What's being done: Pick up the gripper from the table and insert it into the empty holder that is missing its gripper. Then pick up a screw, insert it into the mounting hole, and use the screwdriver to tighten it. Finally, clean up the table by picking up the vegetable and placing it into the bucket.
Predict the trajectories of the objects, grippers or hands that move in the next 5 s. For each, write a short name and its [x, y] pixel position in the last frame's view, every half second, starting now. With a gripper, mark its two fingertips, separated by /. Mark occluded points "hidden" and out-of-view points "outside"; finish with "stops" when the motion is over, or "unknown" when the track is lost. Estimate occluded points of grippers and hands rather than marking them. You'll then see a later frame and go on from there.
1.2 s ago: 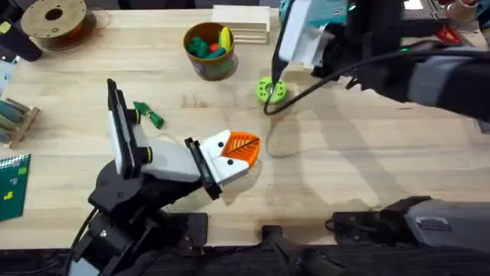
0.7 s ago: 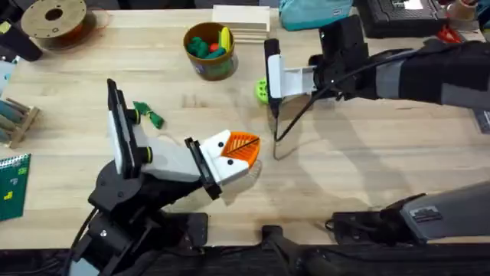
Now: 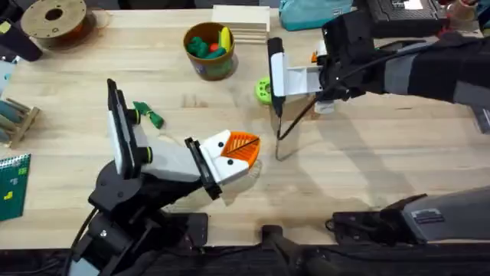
green toy asparagus bundle: [149, 115] [149, 115] [149, 115] [149, 115] [149, 115] [149, 115] [149, 115] [151, 115] [161, 80] [179, 61] [200, 47]
left gripper: [258, 137]/[260, 140] [231, 119]/[252, 130] [204, 101]/[244, 120] [181, 77]/[225, 94] [136, 97]/[179, 87] [110, 122]/[146, 94] [128, 126]/[158, 102] [144, 118]/[157, 108] [156, 79]/[164, 72] [174, 59]/[183, 54] [195, 46]/[204, 43]
right gripper: [312, 60]/[315, 107] [306, 62]/[309, 90] [301, 65]/[303, 72] [294, 68]/[295, 71] stops

